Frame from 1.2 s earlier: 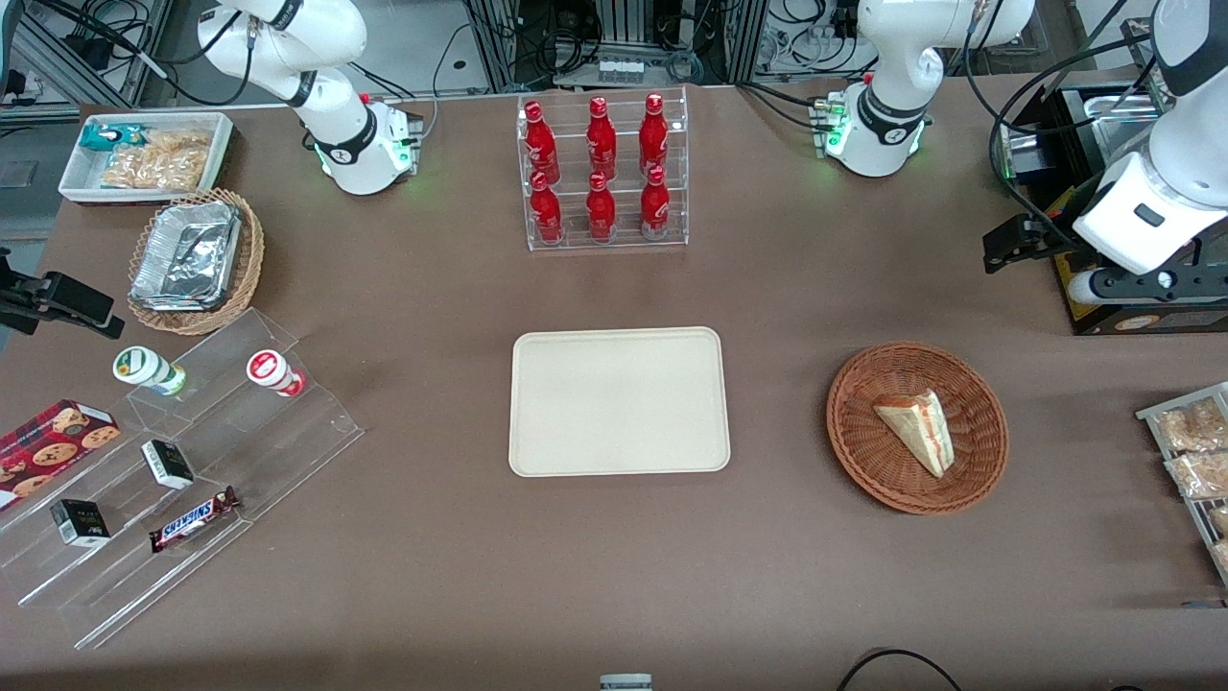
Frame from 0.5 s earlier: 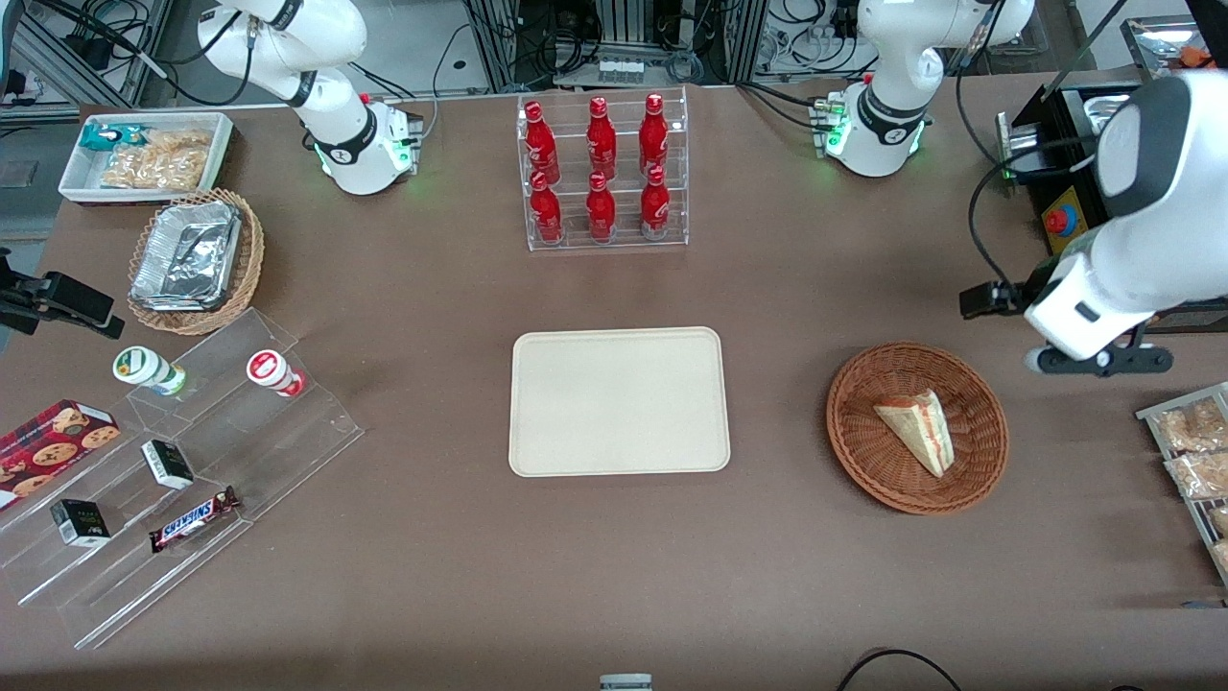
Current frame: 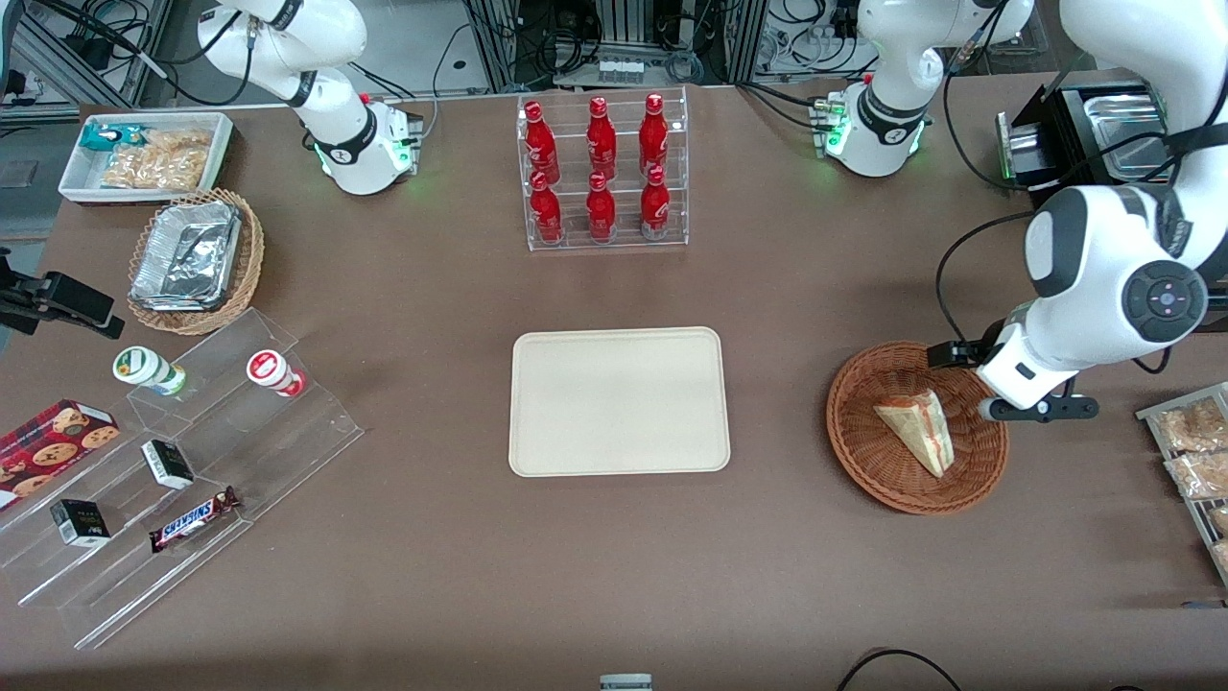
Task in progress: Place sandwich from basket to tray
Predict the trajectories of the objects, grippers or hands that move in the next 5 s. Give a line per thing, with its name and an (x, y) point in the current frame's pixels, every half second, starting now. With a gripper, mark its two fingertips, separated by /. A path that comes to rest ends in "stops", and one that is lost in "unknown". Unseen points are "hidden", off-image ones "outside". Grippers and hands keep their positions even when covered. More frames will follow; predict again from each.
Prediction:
triangular sandwich: (919, 428) (919, 428) (919, 428) (919, 426) (918, 420) (917, 415) (846, 407) (720, 397) (661, 395) (642, 397) (626, 399)
gripper: (936, 363)/(997, 361) (923, 391)/(976, 375) (922, 421)/(959, 386) (912, 434)/(943, 397) (905, 430)/(928, 401) (914, 400)/(924, 394) (853, 385)/(861, 383) (712, 367)/(720, 366) (631, 367)/(639, 366) (621, 379)/(630, 377) (599, 386)/(642, 378)

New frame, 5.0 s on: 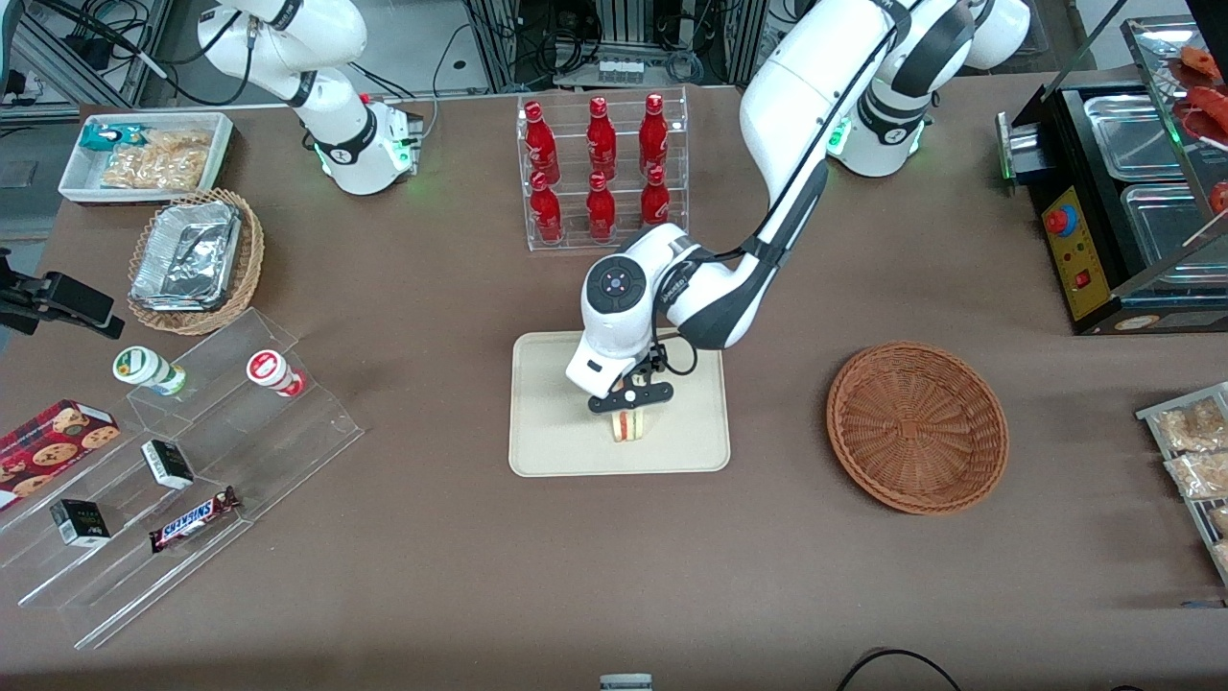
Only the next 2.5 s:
gripper: (602, 385)/(641, 378) (624, 375)/(679, 361) (698, 371)/(756, 353) (796, 365)/(859, 350) (921, 302)/(995, 300) (1003, 271)/(1078, 280)

